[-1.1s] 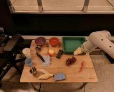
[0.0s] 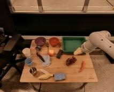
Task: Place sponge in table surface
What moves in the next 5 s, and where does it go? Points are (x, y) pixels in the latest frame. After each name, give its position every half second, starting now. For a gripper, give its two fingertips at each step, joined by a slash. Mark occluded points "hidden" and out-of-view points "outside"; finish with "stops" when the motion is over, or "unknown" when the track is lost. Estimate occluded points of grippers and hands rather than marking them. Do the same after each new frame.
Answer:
blue sponge: (60, 77) (60, 77) (60, 77) (60, 77) (60, 77) (60, 77) (60, 77) (60, 77) (60, 77) (60, 75) (63, 69)
robot's right gripper: (76, 54)/(87, 53) (76, 54)/(87, 53) (76, 54)/(87, 53) (75, 55)/(86, 54) (68, 65)/(79, 62) (63, 71)/(73, 69) (60, 73)/(70, 73) (59, 75)/(69, 74) (61, 75)/(67, 75) (64, 75)/(65, 75) (69, 66)/(70, 66)

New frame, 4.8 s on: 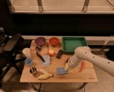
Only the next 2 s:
blue sponge: (62, 71) (65, 66) (67, 63) (65, 71) (66, 74)
robot's right gripper: (67, 71)/(67, 71) (73, 60)/(73, 60) (72, 61)/(73, 61) (70, 69)/(72, 70) (67, 72)/(75, 73)

